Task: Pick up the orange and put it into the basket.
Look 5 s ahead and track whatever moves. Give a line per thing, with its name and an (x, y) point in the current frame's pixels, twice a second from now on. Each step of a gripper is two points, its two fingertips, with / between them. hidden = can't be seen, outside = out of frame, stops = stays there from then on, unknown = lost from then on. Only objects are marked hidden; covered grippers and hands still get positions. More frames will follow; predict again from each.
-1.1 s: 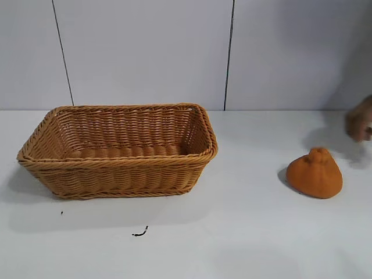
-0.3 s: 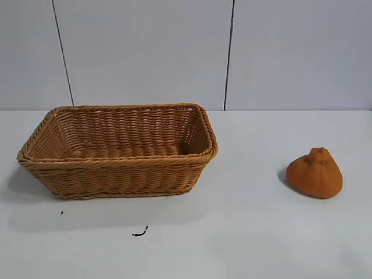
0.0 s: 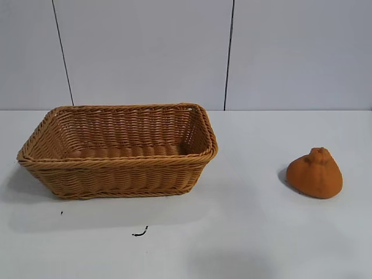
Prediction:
orange with knobby top: (314, 174) (314, 174) (314, 174) (318, 171) (321, 167) (319, 87) (247, 66) (164, 94) (141, 145) (139, 149) (136, 152)
black robot gripper: outside outside (304, 127)/(367, 130) (309, 147)/(352, 144) (313, 167)/(336, 159) (312, 89)/(335, 79) (241, 68)/(263, 58) (158, 97)/(179, 87) (128, 146)/(158, 137) (191, 108)/(230, 104) (253, 70)/(302, 72)

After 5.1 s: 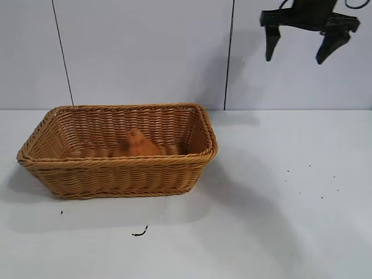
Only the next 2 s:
black robot gripper: (268, 61)/(319, 64) (288, 78)/(340, 84) (320, 101)/(371, 105) outside outside

